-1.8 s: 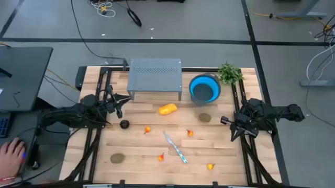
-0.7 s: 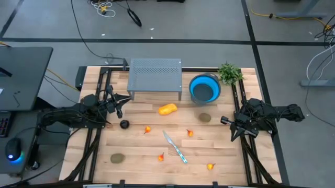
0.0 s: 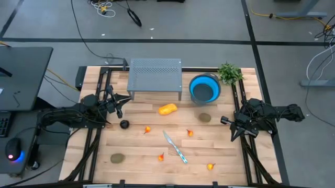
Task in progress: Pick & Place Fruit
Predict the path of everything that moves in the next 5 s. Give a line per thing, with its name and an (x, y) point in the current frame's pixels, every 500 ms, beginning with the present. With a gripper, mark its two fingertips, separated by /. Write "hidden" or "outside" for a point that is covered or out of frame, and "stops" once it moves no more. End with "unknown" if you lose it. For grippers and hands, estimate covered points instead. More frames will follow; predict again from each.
robot's left gripper: (131, 97)/(131, 98) (131, 97)/(131, 98) (131, 97)/(131, 98) (131, 97)/(131, 98) (131, 97)/(131, 98) (130, 95)/(131, 97) (130, 95)/(131, 97) (131, 98)/(131, 100) (130, 97)/(131, 98) (130, 97)/(131, 99) (126, 89)/(126, 90)
robot's right gripper: (232, 141)/(232, 141) (232, 141)/(232, 141) (232, 141)/(232, 141) (232, 141)/(232, 141) (232, 141)/(232, 141) (232, 141)/(232, 141) (233, 140)/(233, 140) (232, 139)/(232, 139) (229, 136)/(229, 136) (225, 120)/(225, 120) (218, 107)/(218, 107)

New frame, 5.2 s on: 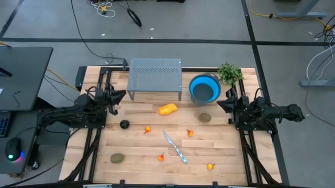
robot's left gripper: (126, 91)/(126, 92) (121, 80)/(122, 82) (139, 73)/(140, 74) (145, 78)/(145, 80) (145, 80)/(146, 82) stops
robot's right gripper: (217, 102)/(217, 102) (215, 92)/(215, 91) (206, 103)/(207, 100) (208, 110)/(209, 104) (206, 107)/(206, 100) (206, 107)/(207, 101) (206, 107)/(206, 103) (205, 106)/(206, 103) (200, 93)/(201, 91) (205, 105)/(205, 100) (205, 107)/(206, 101)

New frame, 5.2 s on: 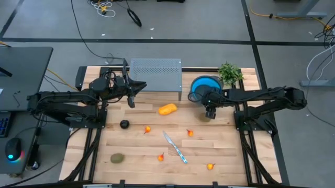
blue and gray colander: (206, 90) (206, 90) (209, 89) (207, 94) (206, 97) (202, 100) (191, 113) (181, 122) (177, 127) (174, 131) (173, 133)
robot's left gripper: (146, 82)/(147, 84) (146, 82)/(147, 84) (146, 83)/(147, 85) (146, 83)/(147, 85) (147, 83)/(147, 85) (148, 98)/(148, 100) (156, 110)/(154, 118) (163, 121)/(159, 130) (166, 124)/(161, 133) (164, 129)/(161, 135) (162, 134)/(161, 135)
robot's right gripper: (205, 106)/(207, 101) (206, 105)/(206, 102) (206, 104)/(206, 103) (205, 104)/(206, 103) (208, 108)/(208, 107) (205, 109)/(205, 109) (201, 124)/(201, 124) (195, 134)/(194, 133) (191, 139)/(190, 139) (189, 141)/(188, 140) (188, 140)/(187, 139)

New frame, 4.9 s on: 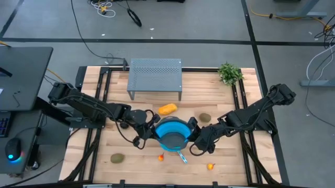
blue and gray colander: (173, 134) (173, 127) (173, 121) (169, 115) (163, 93) (156, 73) (158, 67) (161, 64) (162, 66) stops
robot's left gripper: (162, 134)/(162, 135) (163, 130)/(163, 130) (162, 131)/(162, 132) (160, 127)/(159, 128) (155, 105)/(155, 106) (151, 86)/(151, 86) (155, 80)/(155, 81) (160, 78)/(160, 78) (160, 79)/(160, 79) (158, 79)/(158, 80) (159, 78)/(159, 83)
robot's right gripper: (188, 140)/(187, 140) (187, 138)/(184, 133) (189, 131)/(187, 124) (194, 126)/(194, 118) (200, 130)/(200, 122) (197, 128)/(198, 120) (196, 128)/(196, 120) (196, 129)/(196, 122) stops

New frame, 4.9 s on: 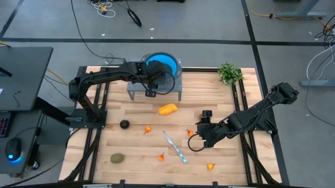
robot's left gripper: (159, 78)/(159, 82) (160, 79)/(159, 85) (160, 84)/(160, 90) (158, 109)/(158, 114) (162, 117)/(162, 121) (150, 117)/(150, 121) (135, 121)/(137, 125) (125, 121)/(128, 129) (123, 118)/(128, 126) (121, 118)/(127, 126) (120, 119)/(126, 127)
robot's right gripper: (196, 131)/(196, 124) (196, 132)/(196, 124) (194, 133)/(193, 125) (192, 133)/(192, 125) (189, 127)/(190, 120) (185, 122)/(187, 115) (184, 121)/(186, 114) stops

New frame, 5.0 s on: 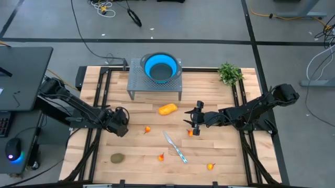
dark round fruit: hidden hidden hidden hidden hidden (154, 74) (155, 71) (157, 67) (158, 64) stops
robot's left gripper: (120, 119)/(126, 127) (121, 118)/(128, 125) (122, 118)/(127, 124) (127, 122)/(131, 128) (143, 107)/(147, 116) (152, 69)/(157, 78) (158, 63)/(164, 72) (156, 61)/(162, 69) stops
robot's right gripper: (183, 120)/(184, 113) (183, 120)/(184, 113) (183, 120)/(185, 113) (183, 120)/(185, 113) (183, 120)/(185, 113) (183, 120)/(185, 113) (184, 119)/(185, 112) (182, 113)/(184, 106) (180, 109)/(182, 102) (179, 106)/(182, 99) (181, 104)/(184, 97)

